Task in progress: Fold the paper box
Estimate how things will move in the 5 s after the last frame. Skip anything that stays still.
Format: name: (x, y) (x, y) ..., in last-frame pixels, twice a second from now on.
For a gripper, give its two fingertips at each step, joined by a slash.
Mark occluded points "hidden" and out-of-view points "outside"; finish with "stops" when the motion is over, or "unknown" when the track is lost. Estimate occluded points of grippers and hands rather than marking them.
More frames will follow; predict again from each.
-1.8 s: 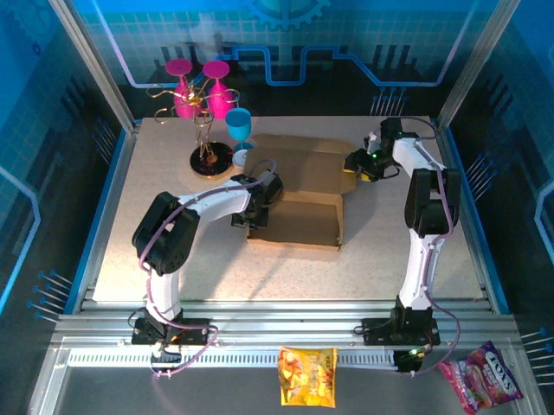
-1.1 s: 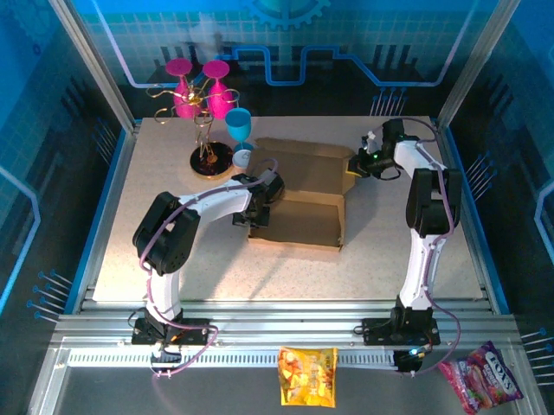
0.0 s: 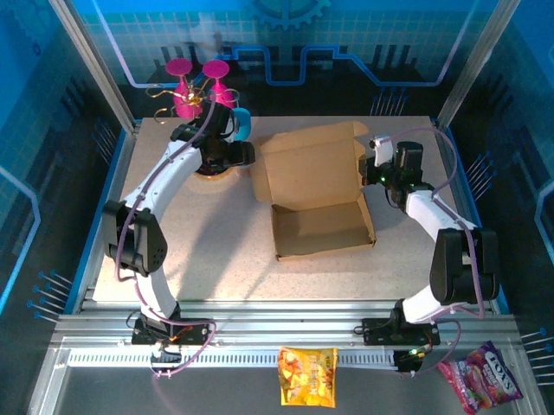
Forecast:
brown cardboard box: (313, 188) (313, 186) (316, 184) (317, 186) (314, 180) (311, 178) (310, 184) (309, 189) (311, 196) (313, 203) (314, 209)
robot's left gripper: (233, 161)/(250, 159) (247, 169)/(262, 168) (257, 171)/(265, 171) (265, 170)/(266, 170) (266, 166)/(266, 166) (269, 153)/(270, 153) (266, 167)/(267, 167) (266, 171)/(266, 171) (265, 181)/(265, 181) (268, 186)/(268, 186) (270, 186)/(270, 186)
robot's right gripper: (359, 162)/(360, 161) (358, 159)/(358, 158) (360, 158)/(361, 158) (359, 163)/(359, 163) (358, 160)/(359, 160) (355, 159)/(358, 160) (352, 163)/(355, 164) (352, 170)/(355, 171) (349, 181)/(356, 184) (351, 187)/(362, 191) (369, 159)/(382, 168)

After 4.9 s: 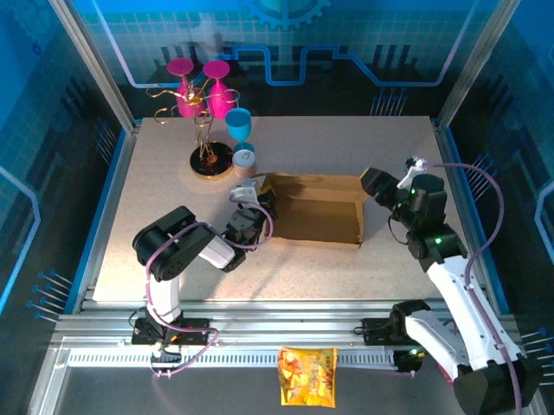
brown cardboard box: (314, 208) (314, 212) (313, 215) (313, 215) (313, 215) (311, 218) (311, 220) (311, 218) (311, 216) stops
robot's left gripper: (269, 187)/(270, 187) (270, 186)/(271, 186) (271, 185)/(272, 185) (272, 185)/(272, 185) (272, 185)/(272, 184) (270, 194)/(278, 193) (264, 206)/(275, 200) (260, 220)/(269, 212) (227, 196)/(234, 183) (251, 204)/(261, 194) (256, 219)/(268, 212)
robot's right gripper: (366, 171)/(380, 179) (381, 144)/(390, 157) (368, 176)/(372, 192) (364, 190)/(366, 208) (356, 195)/(357, 212) (356, 201)/(357, 212) (356, 202)/(358, 210) (355, 201)/(358, 208) (355, 197)/(358, 203) (351, 196)/(354, 202) (349, 193)/(355, 200)

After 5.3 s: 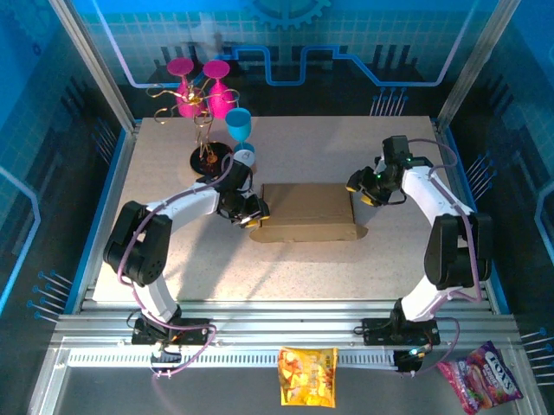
brown cardboard box: (307, 213) (308, 212) (308, 214) (305, 214) (301, 212) (299, 210) (298, 209) (302, 203) (306, 196) (309, 191) (306, 191)
robot's left gripper: (257, 222)/(266, 218) (260, 218)/(267, 216) (259, 218)/(264, 216) (259, 218)/(263, 217) (252, 216)/(255, 215) (251, 216)/(255, 215) (250, 217)/(253, 215) (247, 216)/(251, 214) (242, 182)/(253, 174) (227, 192)/(240, 173) (243, 198)/(252, 175)
robot's right gripper: (349, 189)/(361, 198) (354, 193)/(367, 205) (344, 198)/(354, 210) (339, 203)/(349, 216) (332, 201)/(344, 213) (336, 204)/(348, 216) (332, 204)/(342, 216) (320, 201)/(326, 210) (320, 199)/(324, 208) (337, 187)/(339, 199) (336, 191)/(339, 204)

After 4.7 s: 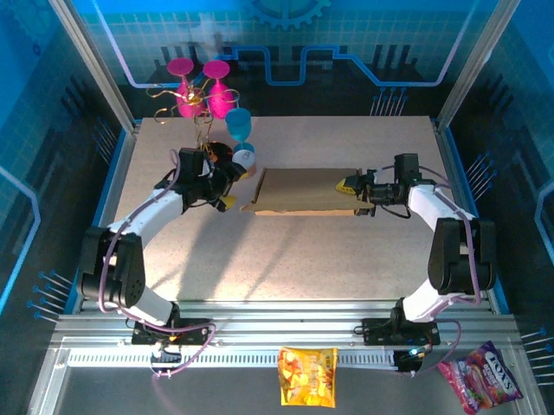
brown cardboard box: (307, 192) (305, 190) (303, 189) (301, 190) (298, 198) (277, 205) (265, 204) (260, 202) stops
robot's left gripper: (235, 197)/(246, 176) (252, 200)/(260, 177) (266, 193)/(270, 172) (266, 193)/(268, 177) (259, 203)/(260, 187) (236, 224)/(236, 208) (226, 226)/(226, 211) stops
robot's right gripper: (337, 190)/(339, 202) (335, 190)/(337, 203) (332, 186)/(334, 200) (330, 184)/(332, 202) (339, 174)/(348, 197) (347, 172)/(359, 178) (328, 182)/(339, 175) (316, 182)/(321, 177) (317, 184)/(321, 181) (316, 183)/(316, 183) (314, 186)/(314, 186)

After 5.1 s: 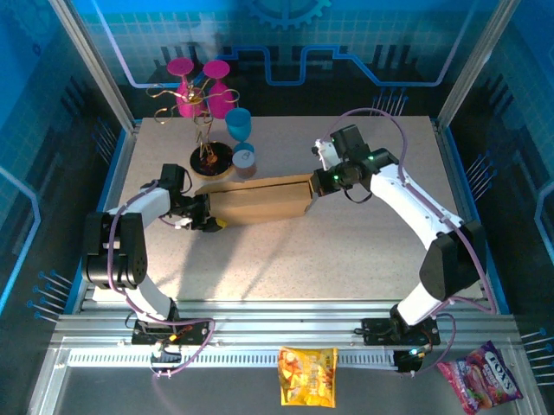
robot's left gripper: (225, 224)/(225, 209) (225, 225)/(225, 210) (221, 223)/(219, 200) (199, 218)/(200, 194) (185, 187)/(192, 183) (189, 187)/(201, 188) (194, 190)/(206, 191) (191, 198)/(206, 199) (195, 195)/(207, 196) (202, 197)/(206, 198) (207, 198)/(207, 198)
robot's right gripper: (313, 186)/(314, 186) (311, 186)/(311, 186) (307, 182)/(308, 182) (304, 176)/(305, 176) stops

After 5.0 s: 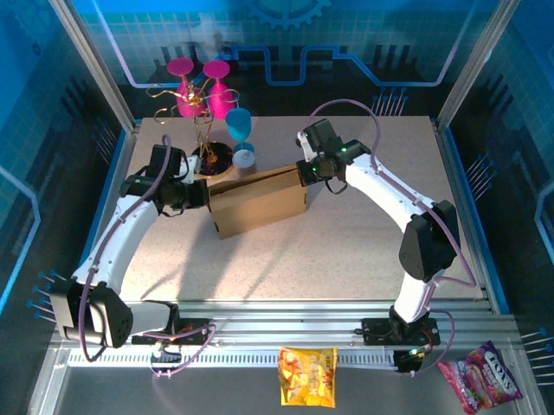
robot's left gripper: (207, 198)/(207, 198) (208, 199)/(208, 199) (208, 199)/(208, 199) (208, 201)/(209, 201) (209, 204)/(209, 204) (207, 204)/(207, 204) (208, 204)/(208, 204) (208, 206)/(208, 205) (208, 206)/(208, 206) (207, 215)/(218, 212) (198, 215)/(206, 201)
robot's right gripper: (305, 175)/(305, 175) (305, 175)/(305, 175) (304, 175)/(305, 175) (304, 175)/(305, 174) (304, 174)/(304, 174) (303, 180)/(315, 177) (303, 174)/(320, 181) (290, 171)/(299, 193) (293, 173)/(300, 194) (292, 174)/(297, 190) (291, 173)/(295, 189)

